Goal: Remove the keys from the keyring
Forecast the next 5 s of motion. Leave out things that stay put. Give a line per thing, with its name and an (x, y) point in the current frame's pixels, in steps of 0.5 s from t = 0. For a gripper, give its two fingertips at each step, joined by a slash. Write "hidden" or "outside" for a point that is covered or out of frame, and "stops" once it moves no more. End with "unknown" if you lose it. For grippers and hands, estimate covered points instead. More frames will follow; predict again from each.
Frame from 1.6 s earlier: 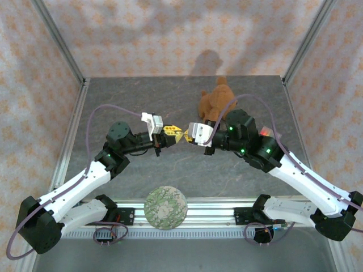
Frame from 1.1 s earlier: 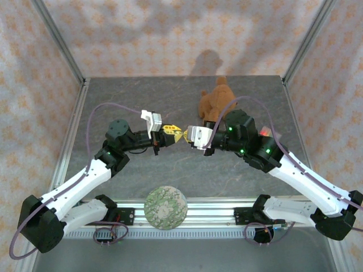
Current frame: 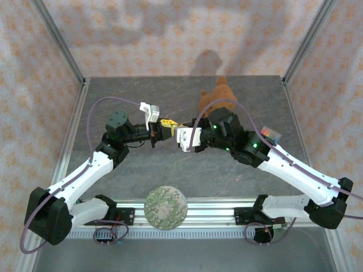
silver key with ring: hidden hidden hidden hidden hidden (159, 114) (181, 101) (183, 100) (184, 100) (185, 99) (182, 97)
robot's left gripper: (178, 125)/(178, 125) (174, 123)/(174, 124) (172, 124)/(173, 125) (166, 118)/(167, 118) (155, 112)/(161, 116) (151, 112)/(160, 119) (143, 108)/(156, 114) (148, 105)/(157, 108) (158, 109)/(165, 111) (168, 103)/(171, 104) (169, 99)/(172, 100)
robot's right gripper: (180, 131)/(180, 131) (175, 130)/(175, 130) (171, 131)/(171, 131) (160, 125)/(160, 125) (156, 119)/(156, 119) (162, 115)/(162, 115) (183, 102)/(183, 102) (184, 100)/(184, 100) (187, 100)/(187, 100) stops

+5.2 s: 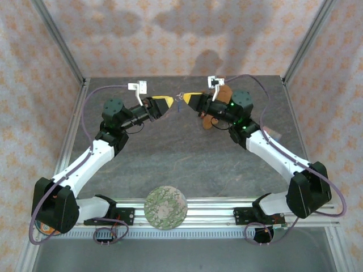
robot's left gripper: (170, 98)/(172, 99) (173, 97)/(174, 98) (172, 96)/(173, 97) (172, 96)/(173, 97) (172, 95)/(173, 95) (171, 98)/(172, 98) (172, 101)/(172, 101) (169, 101)/(169, 101) (163, 102)/(167, 104) stops
robot's right gripper: (185, 96)/(185, 96) (185, 91)/(185, 91) (185, 90)/(185, 90) (182, 92)/(182, 92) (181, 92)/(181, 92) (179, 96)/(179, 96) (177, 101)/(177, 101) (179, 101)/(179, 101) (180, 102)/(180, 102) (184, 98)/(184, 98) (181, 101)/(181, 101)

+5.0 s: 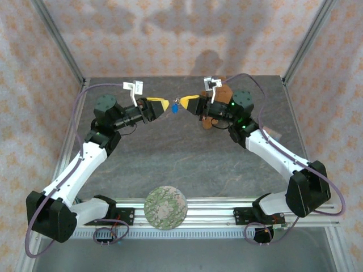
robot's left gripper: (164, 100)/(168, 102) (168, 100)/(170, 102) (170, 100)/(172, 101) (172, 101)/(173, 102) (172, 101)/(172, 101) (171, 100)/(171, 100) (168, 99)/(168, 99) (164, 97)/(165, 98) (164, 100)/(166, 101) (164, 100)/(167, 102) (168, 102)/(170, 103)

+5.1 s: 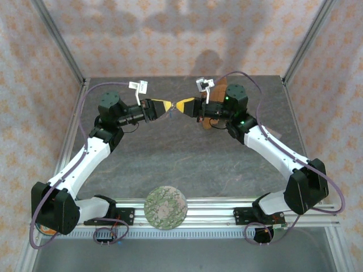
robot's left gripper: (169, 103)/(170, 103) (169, 103)/(171, 103) (170, 102)/(170, 102) (168, 101)/(168, 101) (164, 99)/(165, 100) (168, 102)/(170, 103) (171, 104)/(172, 105) (171, 106)/(172, 106) (168, 103)/(168, 103) (161, 99)/(163, 100) (164, 100)/(166, 101)

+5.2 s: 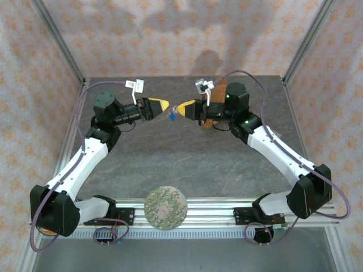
blue key tag: (172, 116) (174, 119) (175, 122) (173, 117) (174, 117) (175, 118) (176, 122) (176, 126) (174, 126) (173, 122) (171, 119)
silver key with ring: (175, 109) (176, 109) (176, 110) (177, 109) (177, 110) (177, 110) (177, 114) (177, 118) stops
robot's left gripper: (166, 102)/(168, 103) (172, 108)/(174, 110) (172, 111)/(173, 111) (172, 108)/(172, 108) (167, 105)/(169, 106) (166, 107)/(169, 108) (165, 112)/(169, 114) (168, 115)/(172, 117) (173, 117)/(175, 119) (174, 118)/(174, 118) (168, 111)/(168, 111)
robot's right gripper: (179, 109)/(179, 109) (179, 110)/(179, 110) (179, 110)/(179, 110) (180, 110)/(180, 110) (181, 109)/(181, 109) (181, 109)/(181, 109) (181, 113)/(181, 113) (180, 118)/(180, 118) stops

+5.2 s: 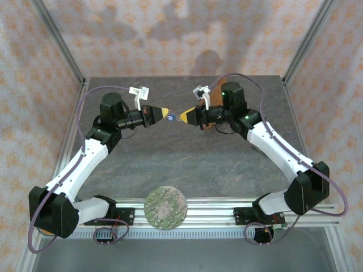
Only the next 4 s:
blue key tag: (171, 117) (165, 129) hidden hidden (157, 146) stops
silver key with ring: (179, 117) (184, 124) (188, 130) (193, 137) (199, 145) (201, 148) stops
robot's left gripper: (167, 110)/(167, 110) (161, 121)/(161, 121) (158, 136)/(158, 136) (147, 132)/(154, 130) (146, 128)/(154, 127) (146, 132)/(154, 130) (136, 130)/(153, 127) (104, 125)/(126, 120) (100, 130)/(121, 125)
robot's right gripper: (182, 117)/(182, 117) (187, 122)/(187, 122) (190, 129)/(190, 129) (191, 133)/(191, 133) (200, 143)/(200, 143) (201, 144)/(203, 145) (209, 132)/(227, 134) (247, 116)/(268, 123) (250, 126)/(269, 132)

